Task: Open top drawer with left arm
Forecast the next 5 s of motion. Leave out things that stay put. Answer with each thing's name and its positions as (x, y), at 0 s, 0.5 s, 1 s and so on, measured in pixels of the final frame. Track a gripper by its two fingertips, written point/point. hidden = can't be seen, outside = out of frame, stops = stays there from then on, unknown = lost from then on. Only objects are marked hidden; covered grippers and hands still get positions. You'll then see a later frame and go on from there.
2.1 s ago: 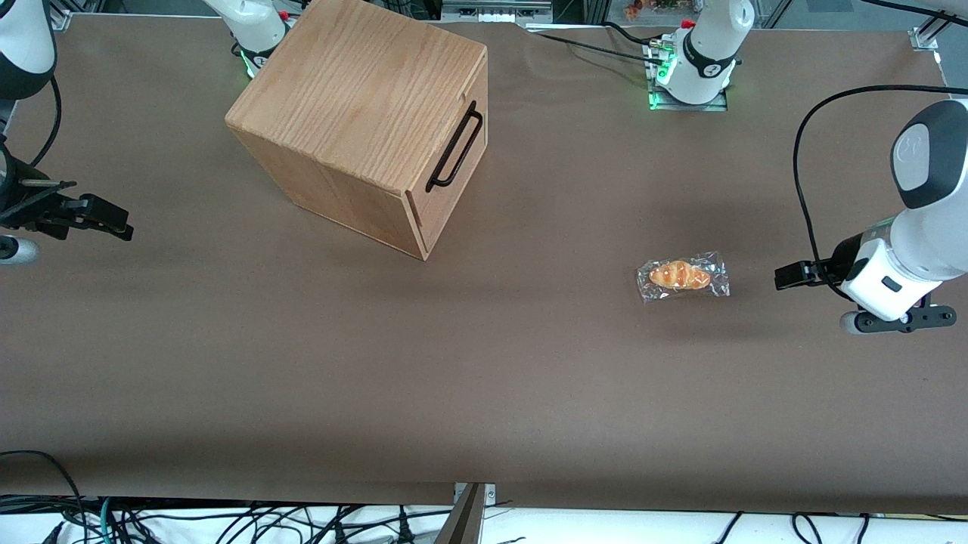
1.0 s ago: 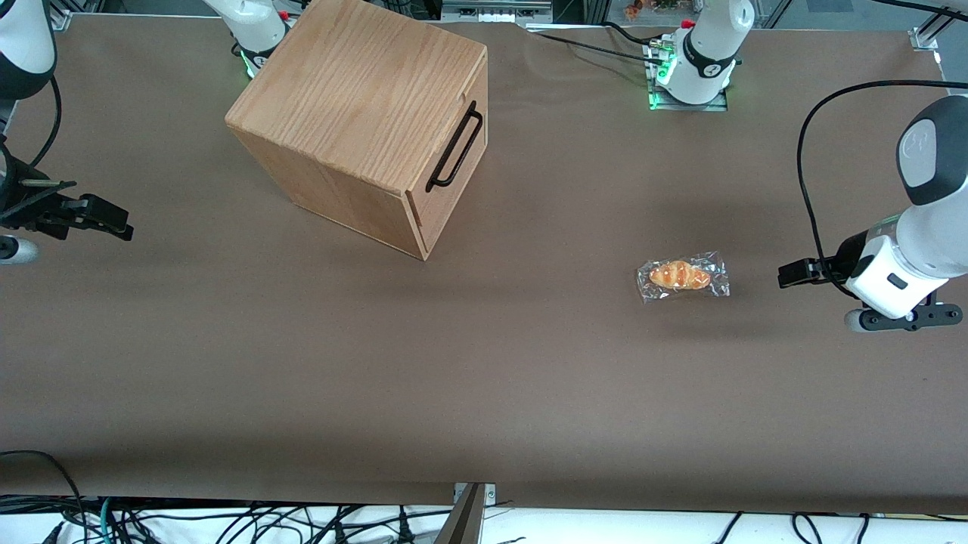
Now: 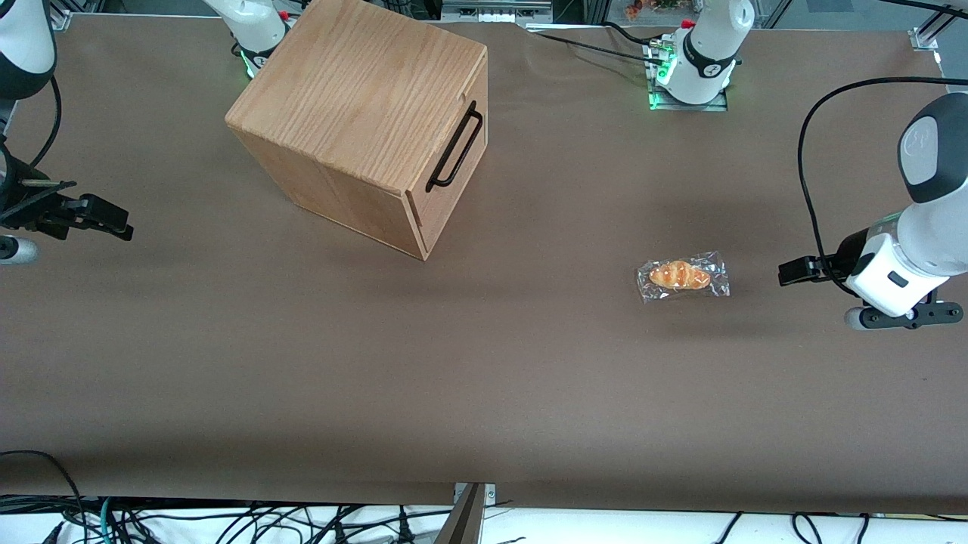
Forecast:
gripper: (784, 280)/(838, 275) (784, 279)/(838, 275) (784, 279)/(839, 275) (787, 279)/(842, 274) (769, 275)/(825, 273) (697, 254)/(752, 260) (656, 239)/(710, 247) (596, 219)/(649, 224) (550, 210)/(600, 217) (502, 186)/(550, 197) (475, 179)/(522, 191)

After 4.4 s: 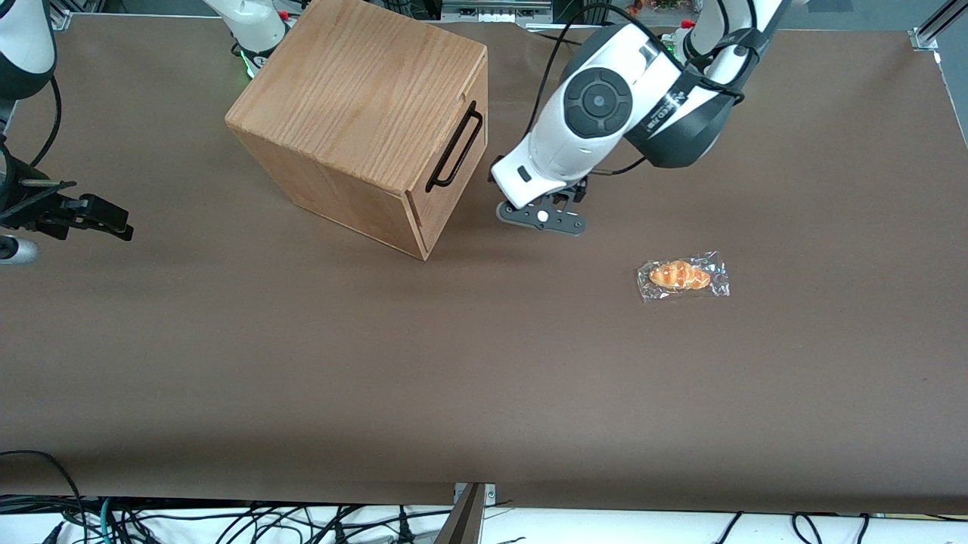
wooden top drawer with black handle: (392, 116) (392, 116) (392, 116) (392, 116) (392, 116) (392, 116) (392, 116) (392, 116) (401, 120) (413, 126) (425, 132)
gripper: (505, 188)/(553, 198) (477, 180)/(524, 192) (463, 172)/(508, 185) (453, 163)/(497, 177) (448, 161)/(492, 176) (450, 163)/(494, 177) (451, 163)/(494, 177) (453, 165)/(496, 179) (456, 167)/(499, 181) (468, 173)/(511, 187) (488, 184)/(533, 195)

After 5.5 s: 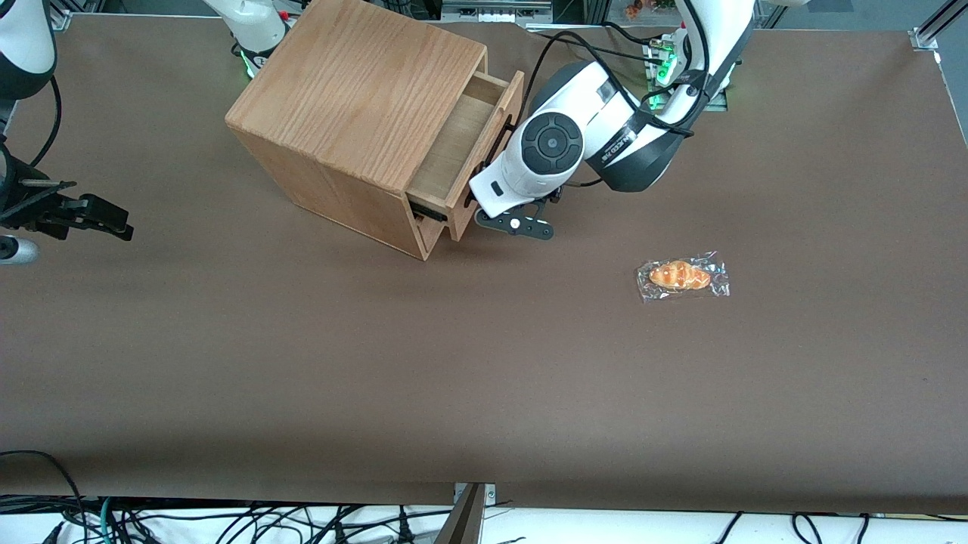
wooden top drawer with black handle: (428, 133) (435, 136) (444, 140) (449, 142) (452, 143) (454, 144) (457, 145) (460, 147) (470, 151) stops
gripper: (490, 184)/(535, 195) (497, 187)/(542, 197) (507, 191)/(552, 200) (510, 192)/(555, 201) (513, 193)/(559, 202) (516, 194)/(562, 203) (520, 195)/(566, 203) (522, 195)/(568, 203) (535, 200)/(581, 209) (536, 201)/(582, 210) (545, 195)/(592, 203)

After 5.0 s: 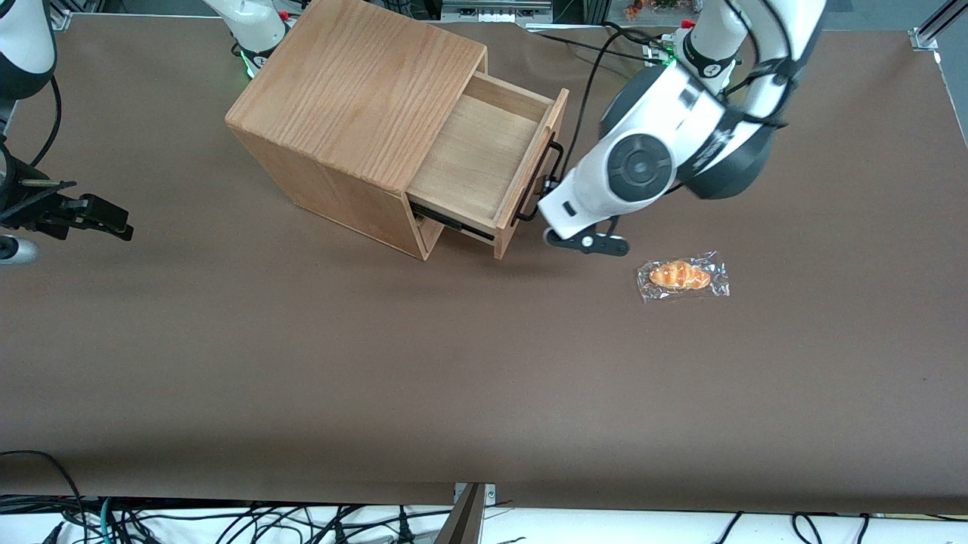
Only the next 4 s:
gripper: (549, 193)/(597, 201) (570, 182)/(621, 188) (661, 227)/(713, 224) (747, 253)/(801, 247) (782, 270)/(839, 267) (794, 271)/(853, 274) (795, 271)/(853, 275) (816, 281)/(875, 283) (801, 284)/(859, 287)

